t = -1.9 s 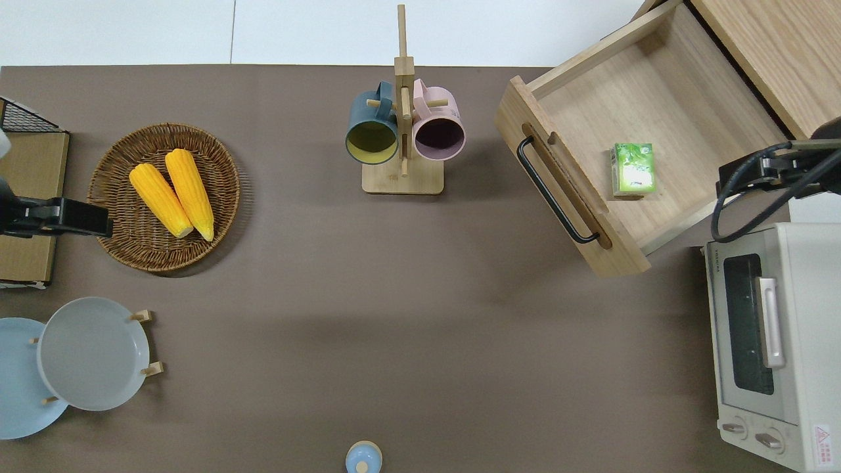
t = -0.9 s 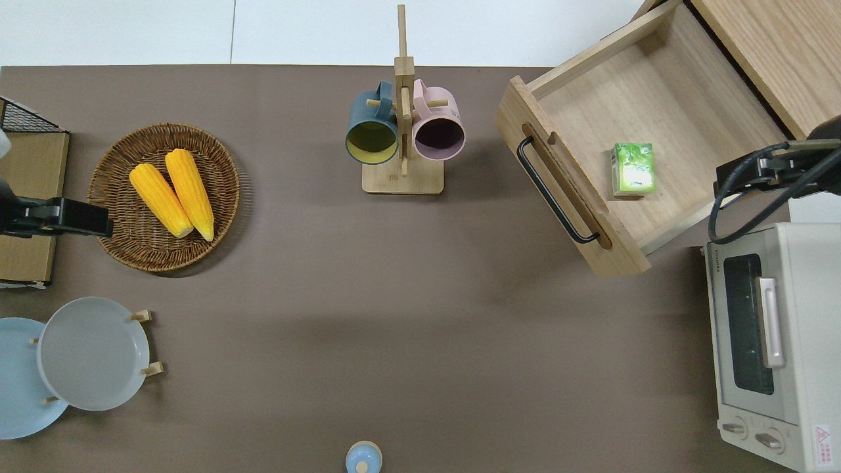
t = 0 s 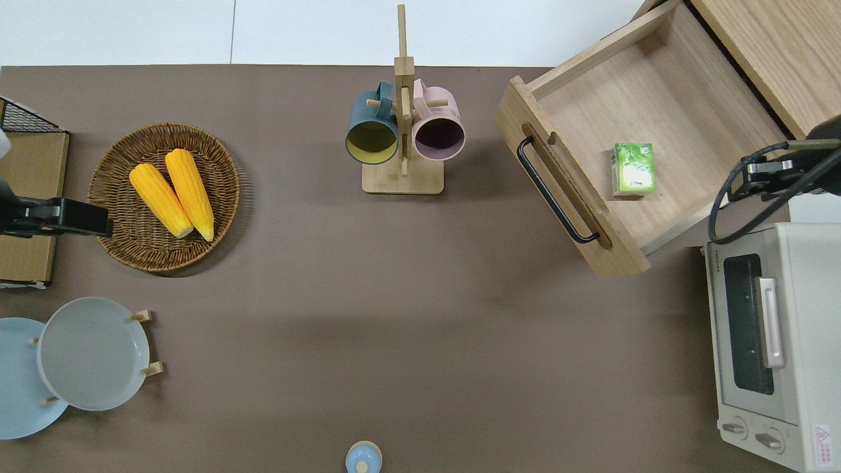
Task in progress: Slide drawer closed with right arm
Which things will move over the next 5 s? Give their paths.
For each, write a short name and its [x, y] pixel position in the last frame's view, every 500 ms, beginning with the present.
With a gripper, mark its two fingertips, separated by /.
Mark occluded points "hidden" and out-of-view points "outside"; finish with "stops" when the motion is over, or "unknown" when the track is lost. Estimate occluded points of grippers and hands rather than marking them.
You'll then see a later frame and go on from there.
wooden drawer with black handle: [644, 139] [644, 139] [644, 139] [644, 139] [644, 139] [644, 139] [644, 139] [644, 139] [644, 139] [648, 137] [662, 128]
right gripper: [728, 183]/[728, 196] [739, 187]/[739, 197] [724, 188]/[724, 198] [676, 196]/[677, 206] [628, 204]/[629, 214] [586, 210]/[588, 220] [561, 206]/[565, 215] [550, 194]/[555, 202] [548, 186]/[554, 194] [556, 180]/[561, 188] [577, 168]/[582, 176]

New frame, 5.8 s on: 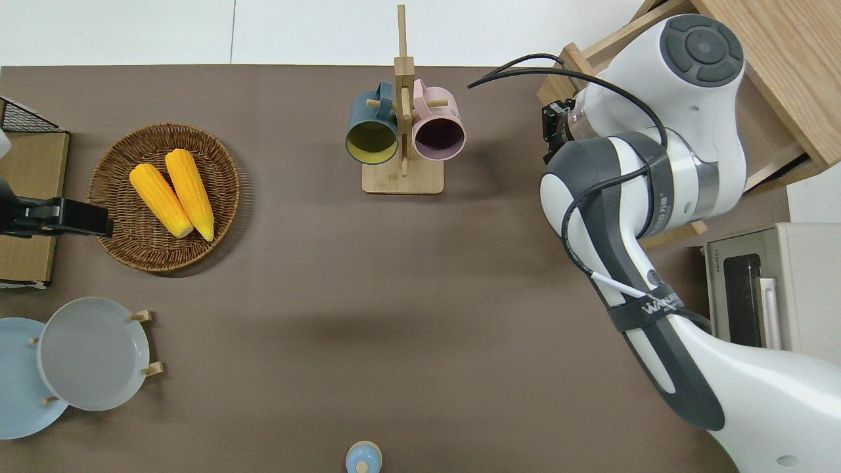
wooden drawer with black handle: [683, 116] [701, 104] [719, 93] [731, 85] [738, 81] [745, 76] stops
right gripper: [610, 150]/[615, 158] [637, 133]/[642, 141] [664, 117]/[670, 125] [683, 106]/[688, 114] [695, 100]/[700, 108] [707, 93]/[712, 101] [710, 92]/[715, 100] [699, 101]/[704, 108] [691, 125]/[696, 134] [703, 160]/[706, 169] [715, 194]/[717, 205]

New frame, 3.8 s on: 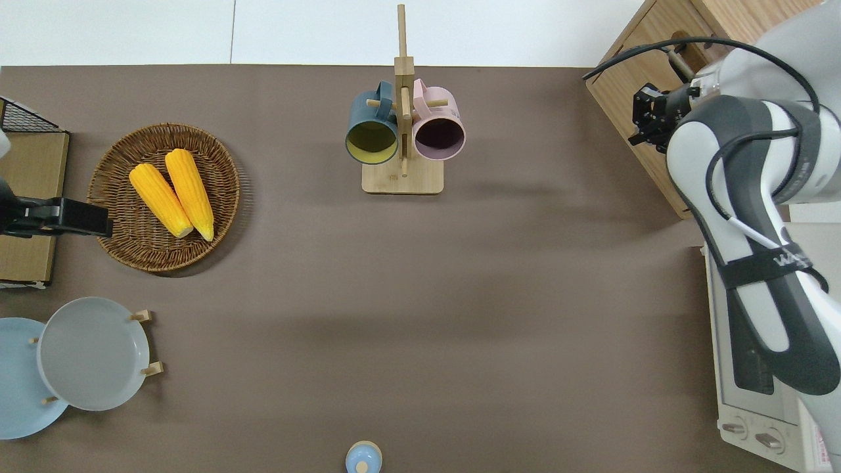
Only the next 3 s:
right gripper: [686, 112]/[691, 120] [698, 146]/[702, 155] [710, 180]/[713, 191] [724, 210]/[725, 222] [723, 203]/[724, 217] [704, 187]/[703, 202] [691, 185]/[690, 201]

